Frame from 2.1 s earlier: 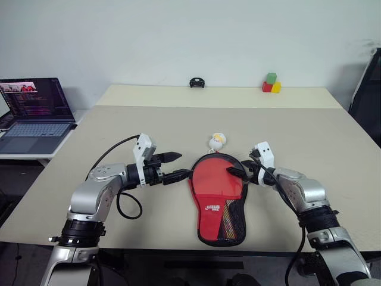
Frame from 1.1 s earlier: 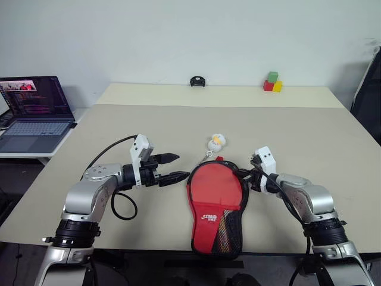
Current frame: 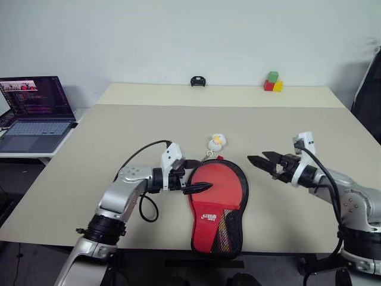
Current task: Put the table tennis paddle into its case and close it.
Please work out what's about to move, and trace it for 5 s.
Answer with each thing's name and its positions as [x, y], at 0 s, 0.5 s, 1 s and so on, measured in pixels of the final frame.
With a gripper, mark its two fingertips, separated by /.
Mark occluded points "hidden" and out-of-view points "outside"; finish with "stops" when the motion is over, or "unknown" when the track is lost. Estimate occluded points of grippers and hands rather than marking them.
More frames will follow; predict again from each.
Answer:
red and black paddle case: [217, 207] [217, 207] [218, 207] [218, 207] [219, 207] [222, 206] [223, 206] [226, 206] [230, 208] [235, 210] [237, 216]
white plush keychain: [217, 143] [216, 143] [216, 143] [217, 142] [218, 142] [224, 140] [240, 134] [269, 158] [286, 198] [291, 243] [283, 257]
left gripper: [202, 163]/[213, 185] [206, 169]/[216, 190] [206, 172]/[217, 192] [207, 174]/[218, 194] [208, 173]/[219, 194] [212, 173]/[223, 193] [214, 173]/[224, 193] [217, 174]/[226, 195] [222, 174]/[231, 196] [228, 174]/[236, 196] [230, 174]/[239, 195]
right gripper: [247, 157]/[262, 153] [237, 148]/[252, 143] [220, 145]/[233, 139] [206, 143]/[217, 137] [212, 145]/[218, 140] [218, 144]/[223, 138] [233, 140]/[238, 131] [265, 160]/[270, 153] [285, 198]/[290, 191] [290, 244]/[295, 234] [285, 261]/[289, 248]

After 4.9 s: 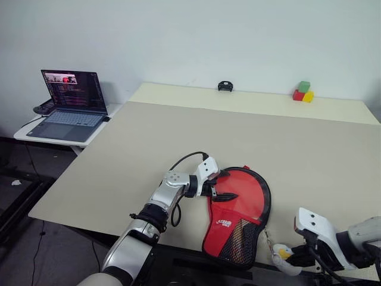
red and black paddle case: [237, 216] [237, 215] [233, 214] [226, 212] [225, 211] [220, 210] [214, 200] [213, 201] [218, 201] stops
white plush keychain: [286, 259] [273, 250] [271, 253] [264, 248] [263, 247] [259, 243] [254, 234] [253, 234] [258, 235] stops
left gripper: [230, 174]/[239, 195] [229, 173]/[238, 195] [226, 175]/[235, 197] [210, 158]/[218, 180] [191, 163]/[200, 184] [186, 163]/[197, 182] [186, 161]/[198, 182] [188, 162]/[200, 182] [206, 159]/[215, 182] [220, 173]/[225, 195] [221, 172]/[226, 195]
right gripper: [285, 260]/[290, 250] [282, 264]/[286, 243] [268, 180]/[276, 169] [247, 173]/[256, 165] [238, 174]/[245, 168] [236, 170]/[238, 166] [223, 158]/[227, 154] [218, 162]/[223, 155] [221, 145]/[233, 135] [258, 212]/[264, 191] [254, 233]/[263, 210]

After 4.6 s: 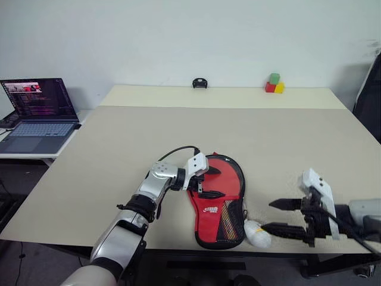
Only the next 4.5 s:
red and black paddle case: [217, 201] [217, 201] [217, 201] [215, 201] [221, 203] [226, 204] [225, 204] [224, 204] [221, 204] [219, 204]
white plush keychain: [258, 234] [258, 234] [258, 234] [270, 218] [282, 234] [287, 273] [268, 283] [253, 282] [249, 274] [248, 266]
left gripper: [221, 172]/[226, 195] [221, 172]/[226, 195] [222, 172]/[226, 195] [220, 176]/[222, 198] [227, 177]/[230, 198] [234, 178]/[236, 200] [241, 179]/[244, 201] [245, 179]/[248, 201] [236, 176]/[240, 198] [226, 174]/[230, 196]
right gripper: [261, 227]/[268, 204] [252, 234]/[261, 211] [244, 242]/[254, 217] [263, 219]/[271, 209] [271, 237]/[281, 223] [279, 277]/[288, 260] [263, 285]/[271, 275] [252, 285]/[254, 266] [253, 244]/[257, 216] [254, 183]/[266, 163]

